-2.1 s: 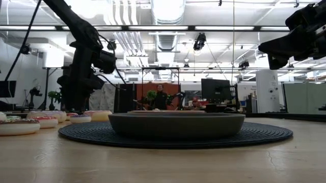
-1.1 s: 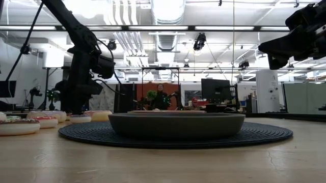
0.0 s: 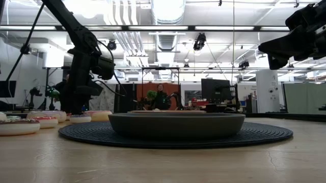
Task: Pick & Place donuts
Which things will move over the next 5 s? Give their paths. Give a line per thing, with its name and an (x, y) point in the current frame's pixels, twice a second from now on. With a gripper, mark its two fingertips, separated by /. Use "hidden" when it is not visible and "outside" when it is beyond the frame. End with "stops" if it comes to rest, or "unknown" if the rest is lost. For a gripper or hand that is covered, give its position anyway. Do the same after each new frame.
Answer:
small pink-frosted donut: (72, 116) (72, 116) (72, 116) (76, 111) (94, 100) (120, 91) (146, 90) (161, 93) (164, 93) stops
left gripper: (69, 116)/(76, 117) (70, 116)/(75, 117) (71, 116)/(75, 117) (75, 111)/(79, 111) (93, 99)/(97, 99) (118, 91)/(122, 90) (144, 90)/(148, 89) (159, 92)/(163, 91) (161, 93)/(166, 91) stops

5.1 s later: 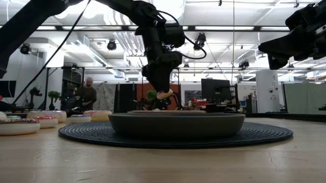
small pink-frosted donut: (165, 95) (170, 90) (173, 92) (175, 98) (175, 106) (175, 110) (175, 111) (175, 112) (175, 112) hidden hidden
left gripper: (162, 94)/(167, 93) (167, 90)/(172, 88) (170, 92)/(175, 89) (171, 98)/(176, 96) (172, 106)/(177, 105) (172, 110)/(178, 109) (173, 110)/(179, 109) (173, 110)/(180, 109) (173, 110)/(180, 109) (170, 91)/(176, 87) (167, 84)/(171, 78)

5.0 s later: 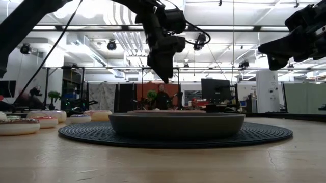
left gripper: (167, 84)/(171, 78) (154, 89)/(157, 83) (118, 92)/(124, 88) (103, 94)/(113, 90) (101, 107)/(111, 106) (95, 112)/(104, 113) (99, 113)/(108, 115) (98, 114)/(107, 118) (97, 116)/(104, 120) stops

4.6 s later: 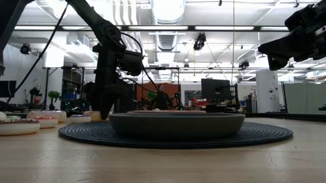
large pink-glazed donut: (98, 116) (98, 116) (101, 110) (117, 101) (137, 84) (141, 80) (155, 75) (180, 76) (193, 83) (198, 87) (200, 92)
left gripper: (99, 116)/(104, 120) (99, 116)/(103, 120) (102, 110)/(107, 113) (119, 100)/(125, 101) (137, 83)/(143, 83) (141, 77)/(147, 77) (155, 72)/(162, 71) (179, 73)/(188, 70) (192, 80)/(203, 78) (196, 84)/(209, 82) (198, 89)/(211, 87)

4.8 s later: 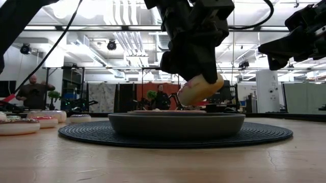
large pink-glazed donut: (201, 89) (199, 95) (196, 101) (196, 105) (198, 106) (200, 107) (203, 113) stops
left gripper: (199, 87)/(212, 84) (197, 93)/(210, 91) (195, 99)/(208, 99) (194, 103)/(207, 103) (195, 103)/(209, 102) (196, 105)/(210, 101) (198, 109)/(210, 101) (195, 86)/(205, 72) (191, 87)/(200, 74) (159, 86)/(165, 74) (114, 91)/(116, 86)

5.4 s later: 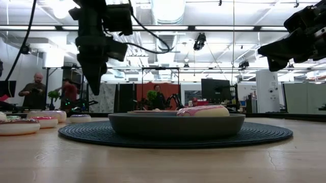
left gripper: (95, 96)/(97, 95) (92, 99)/(95, 98) (82, 106)/(88, 105) (83, 103)/(89, 102) (76, 104)/(85, 104) (76, 106)/(86, 107) (79, 108)/(88, 108) (78, 109)/(88, 109) (70, 114)/(86, 113) (71, 117)/(86, 115) (72, 120)/(86, 117)

